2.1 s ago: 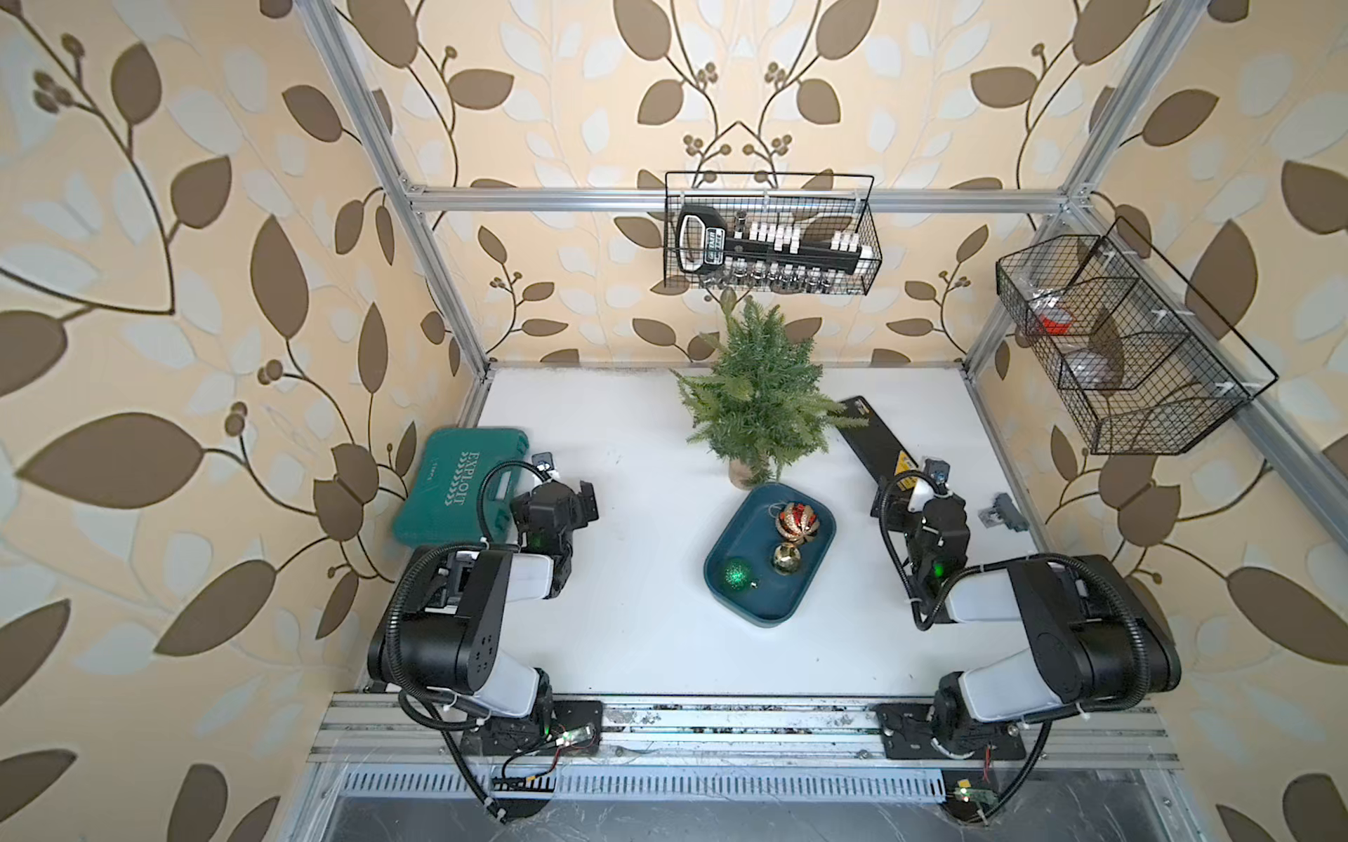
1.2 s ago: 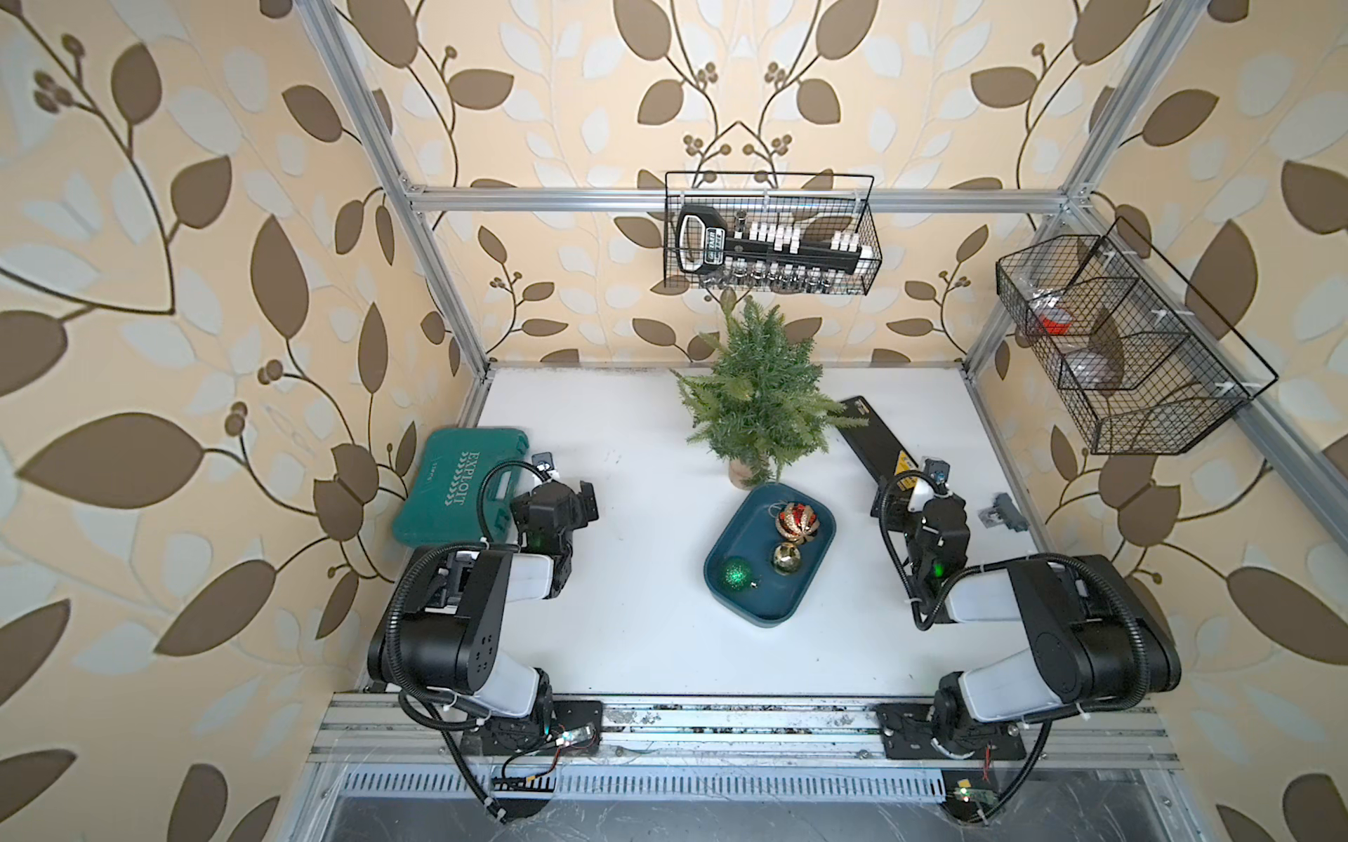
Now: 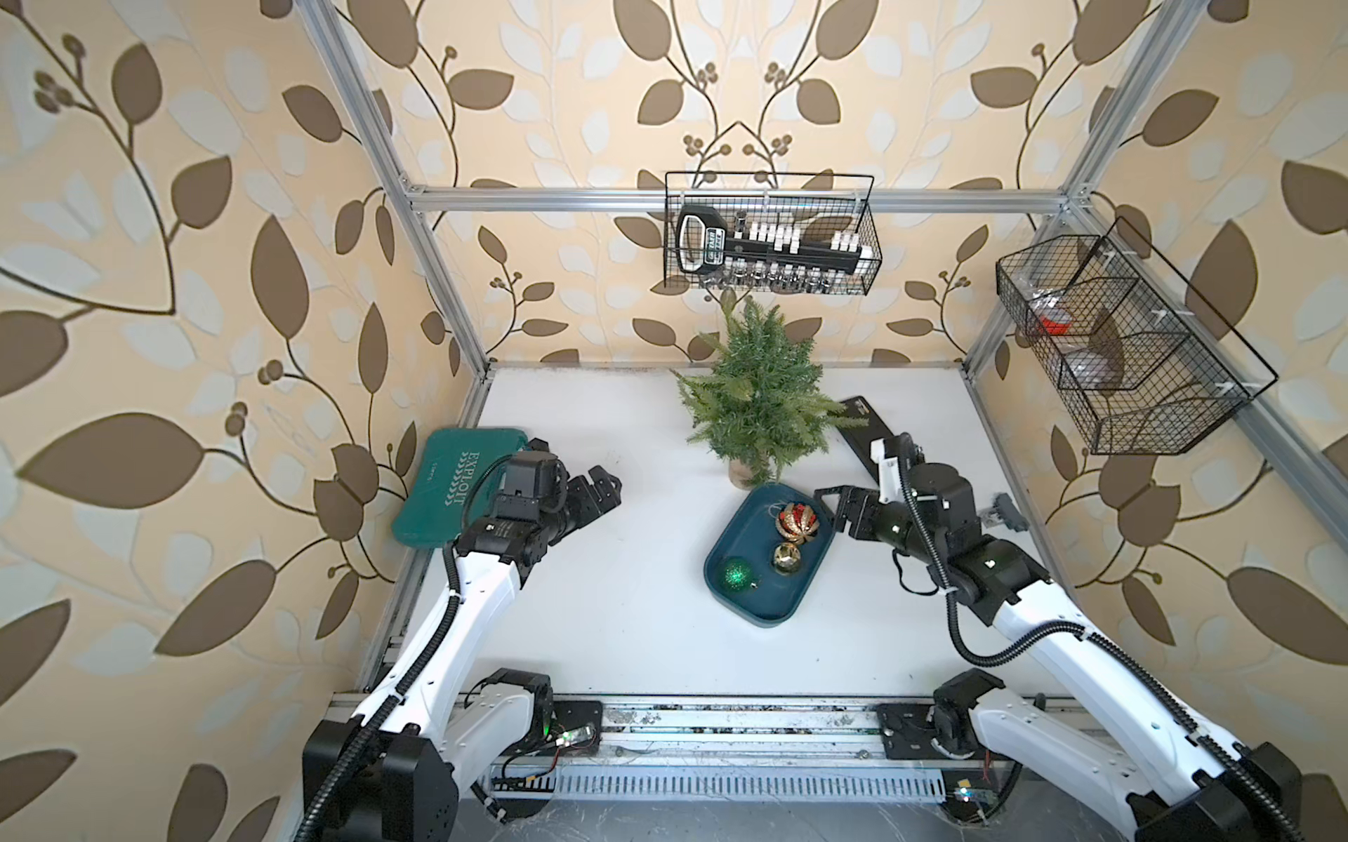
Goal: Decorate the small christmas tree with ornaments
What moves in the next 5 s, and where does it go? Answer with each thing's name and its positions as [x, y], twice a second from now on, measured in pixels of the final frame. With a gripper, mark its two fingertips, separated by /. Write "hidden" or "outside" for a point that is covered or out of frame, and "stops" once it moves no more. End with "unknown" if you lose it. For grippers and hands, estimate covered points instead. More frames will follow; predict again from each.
red and gold striped ornament: [796, 522] [796, 522] [796, 522] hidden hidden hidden [815, 516] [815, 491] [825, 449] [856, 426] [875, 422]
robot's left gripper: [575, 510]/[618, 483] [596, 522]/[636, 495] [601, 521]/[640, 494] [602, 524]/[640, 497] [602, 524]/[640, 497] [604, 521]/[642, 494] [657, 508]/[686, 495] [705, 477]/[721, 474] [722, 454]/[734, 449] [755, 443]/[775, 446] [754, 450]/[778, 453]
robot's right gripper: [816, 494]/[853, 499] [783, 530]/[823, 533] [779, 525]/[824, 529] [771, 518]/[814, 522] [772, 519]/[808, 522] [785, 513]/[821, 517] [801, 523]/[830, 516] [804, 505]/[826, 488] [803, 454]/[826, 442] [852, 426]/[875, 427] [861, 422]/[878, 429]

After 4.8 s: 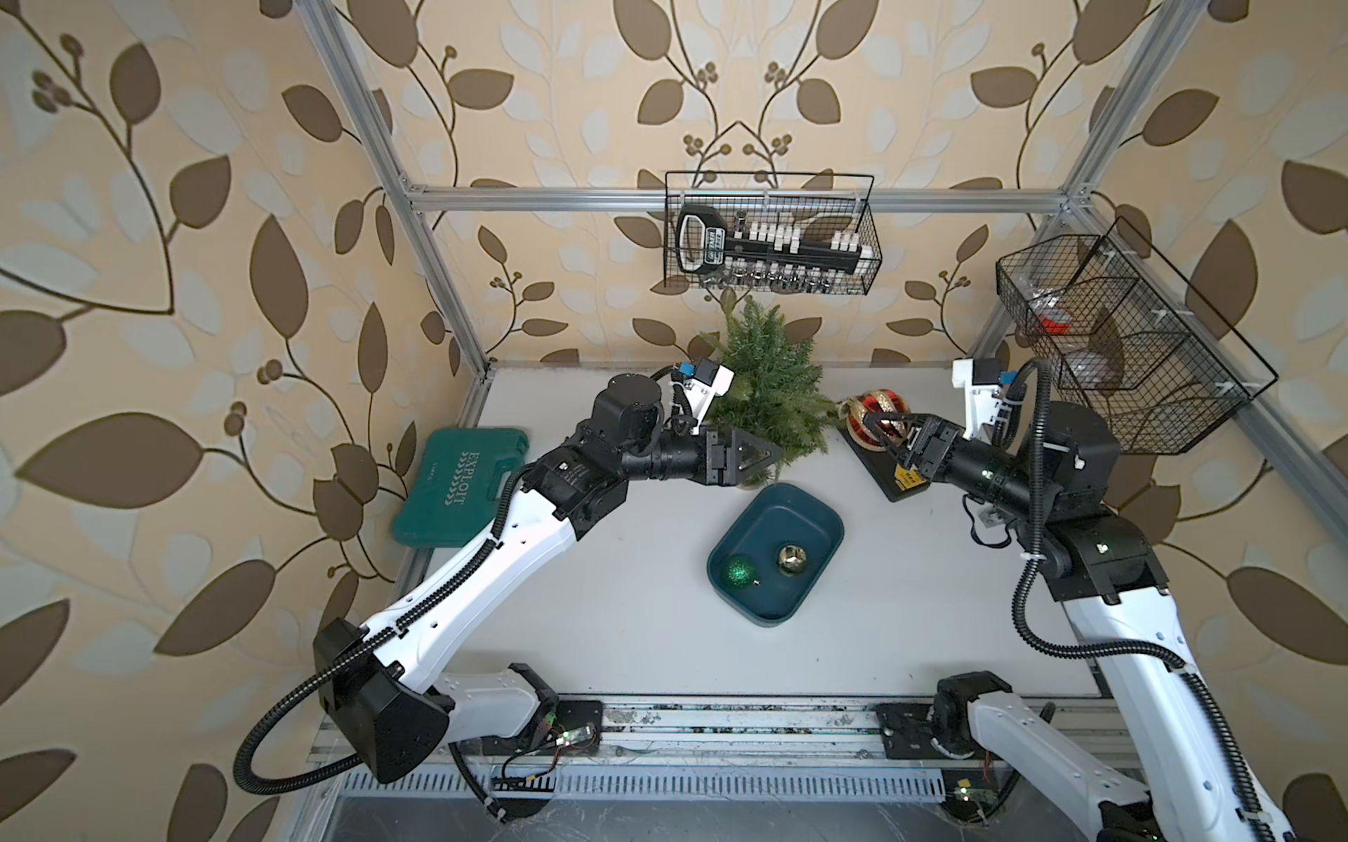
red and gold striped ornament: [878, 421] [870, 423] [874, 415] [868, 419] [878, 423] [868, 429] [862, 432] [856, 435] [862, 439] stops
robot's left gripper: [756, 450]/[779, 453] [753, 453]/[777, 456] [750, 461]/[774, 464] [749, 462]/[774, 466] [749, 463]/[774, 467] [752, 465]/[776, 468] [752, 465]/[777, 469] [754, 467]/[778, 470] [754, 467]/[778, 470] [768, 459]/[795, 462] [796, 426]/[827, 428]
robot's right gripper: [868, 418]/[887, 424] [861, 419]/[878, 427] [865, 407]/[882, 419] [862, 411]/[877, 425] [871, 415]/[883, 429] [863, 422]/[872, 436] [864, 432]/[869, 443] [852, 436]/[857, 442] [854, 438]/[863, 446] stops

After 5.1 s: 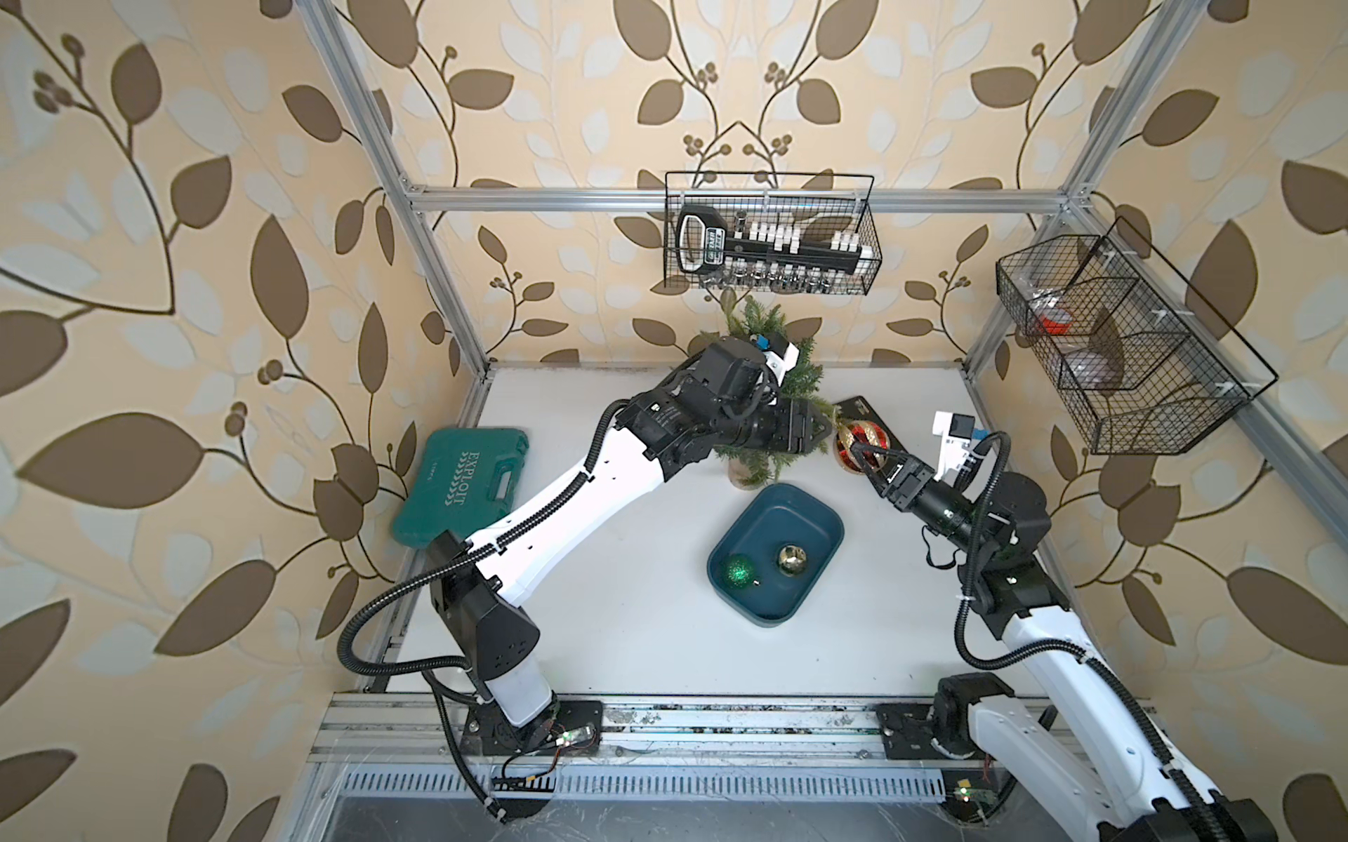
red and gold striped ornament: [864, 446] [865, 448] [864, 450] [855, 457] [839, 459] [826, 465] hidden [834, 461] stops
robot's left gripper: [798, 428]/[831, 429] [807, 423]/[844, 428] [817, 412]/[851, 418] [827, 407]/[843, 410] [823, 409]/[846, 414] [816, 418]/[858, 427] [825, 429]/[872, 444] [741, 506]/[783, 528] [683, 550]/[727, 566] [671, 548]/[716, 559] [668, 548]/[713, 557]
robot's right gripper: [854, 446]/[865, 451] [854, 448]/[864, 453] [855, 449]/[864, 452] [855, 452]/[865, 456] [859, 458]/[873, 463] [862, 477]/[882, 484] [867, 486]/[890, 491] [850, 534]/[875, 535] [773, 577]/[807, 566] [769, 561]/[809, 552] [772, 559]/[809, 552]

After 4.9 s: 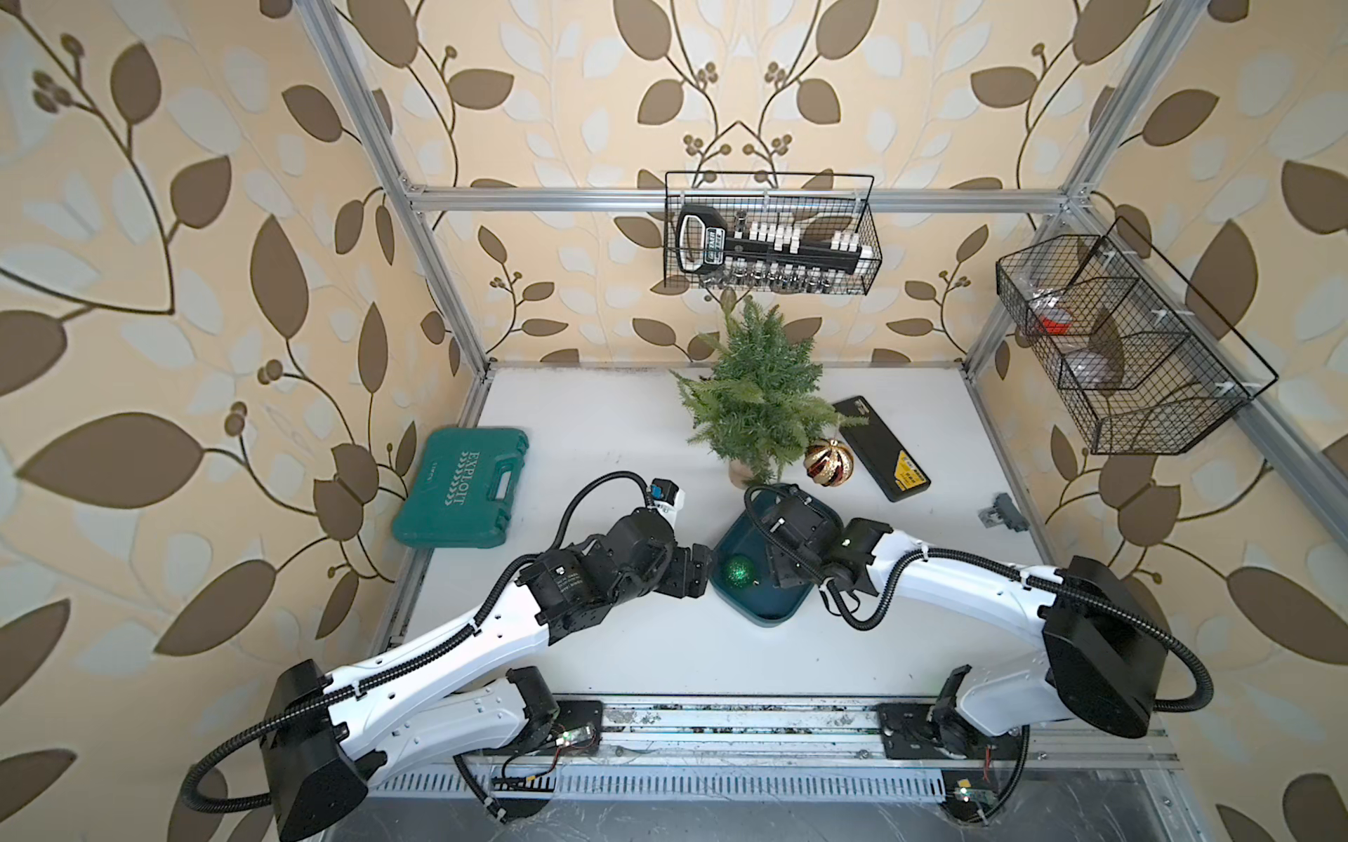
small gold ornament: hidden hidden hidden [785, 529] [801, 465] [834, 367] [823, 339] [819, 322] [815, 307] [826, 307] [828, 335]
robot's left gripper: [669, 548]/[714, 558] [668, 548]/[712, 556] [667, 547]/[711, 555] [675, 530]/[720, 539] [691, 481]/[733, 487] [709, 421]/[751, 424] stops
robot's right gripper: [773, 562]/[810, 554] [770, 562]/[804, 555] [771, 563]/[798, 556] [770, 531]/[796, 525] [786, 471]/[809, 464] [824, 363]/[848, 365] [810, 337]/[832, 343] [806, 312]/[827, 319] [805, 302]/[825, 310] [813, 302]/[833, 311] [817, 329]/[836, 340]

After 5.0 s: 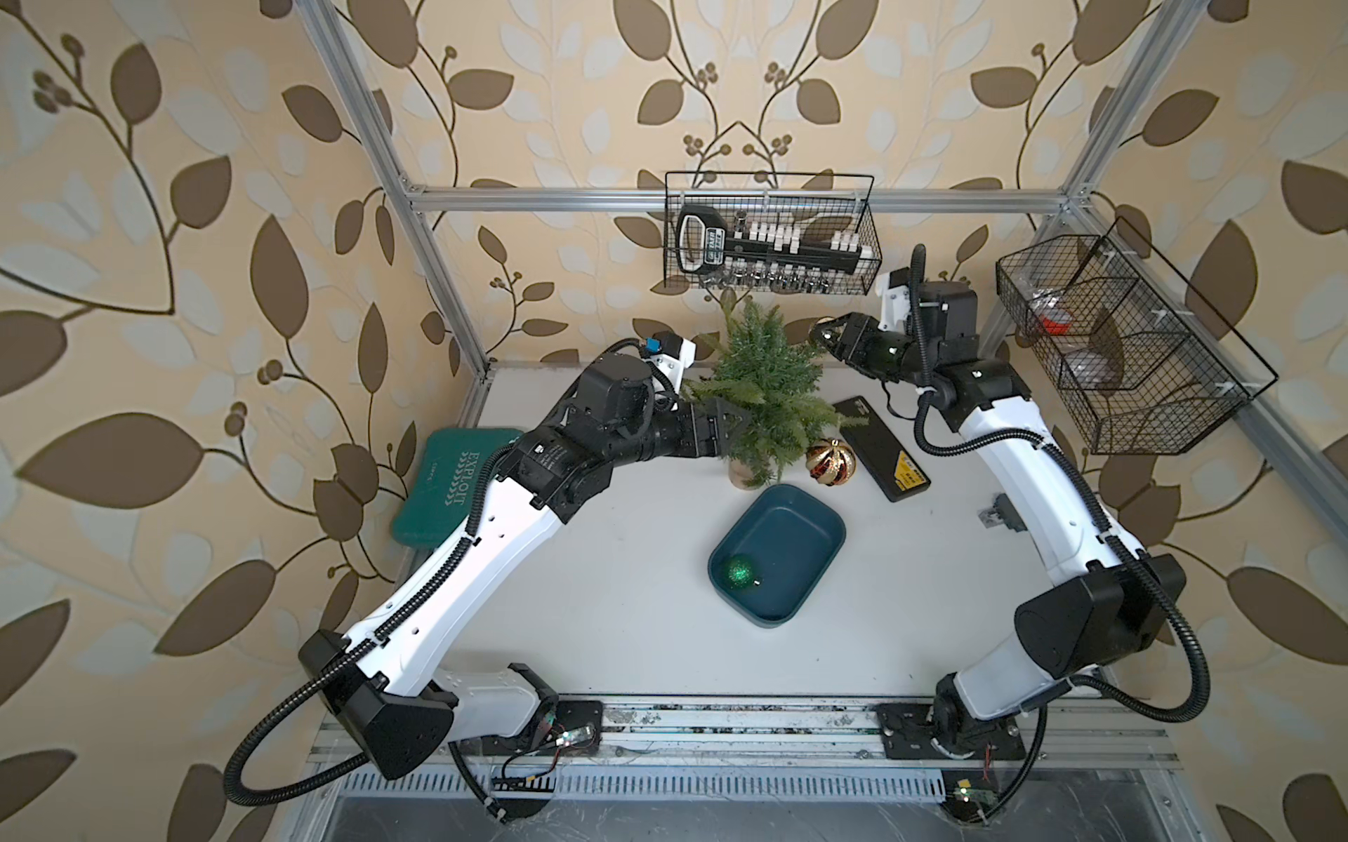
small gold ornament: [828, 335] [842, 333] [828, 354] [829, 375] stops
robot's left gripper: [707, 418]/[748, 418] [707, 421]/[748, 421] [707, 424]/[748, 423] [703, 430]/[743, 430] [694, 455]/[734, 456] [699, 511]/[734, 515] [725, 566]/[761, 577] [722, 572]/[759, 583] [730, 567]/[765, 577] stops
robot's right gripper: [817, 329]/[836, 340] [839, 324]/[850, 340] [832, 329]/[839, 354] [859, 328]/[867, 355] [868, 354]/[882, 376] [863, 448]/[884, 463] [851, 516]/[870, 525] [848, 525]/[867, 534] stops

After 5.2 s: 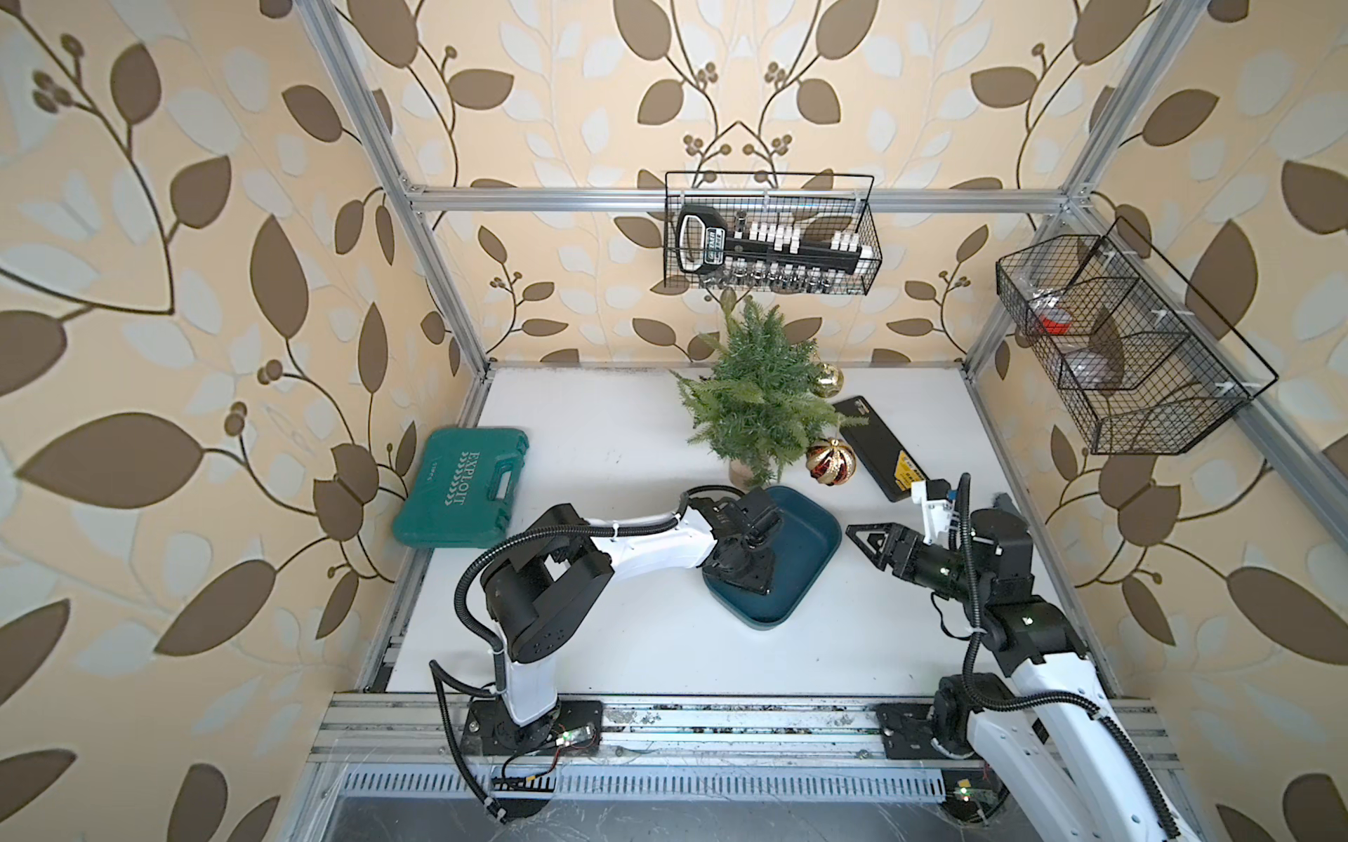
green glitter ornament: hidden hidden [740, 511] [727, 462] [718, 457] [708, 449] [697, 438] stops
robot's left gripper: [738, 575]/[769, 584] [735, 557]/[766, 566] [723, 508]/[756, 517] [706, 455]/[741, 465] [703, 456]/[738, 466] [696, 452]/[732, 461] [682, 436]/[716, 442] stops
robot's right gripper: [848, 530]/[868, 539] [851, 529]/[871, 538] [820, 524]/[835, 518] [769, 485]/[778, 478] [746, 475]/[751, 469] [744, 464]/[745, 463] [743, 445]/[750, 439] [727, 442]/[736, 435] [724, 445]/[732, 439] [724, 444]/[730, 440] [730, 435]/[731, 434]

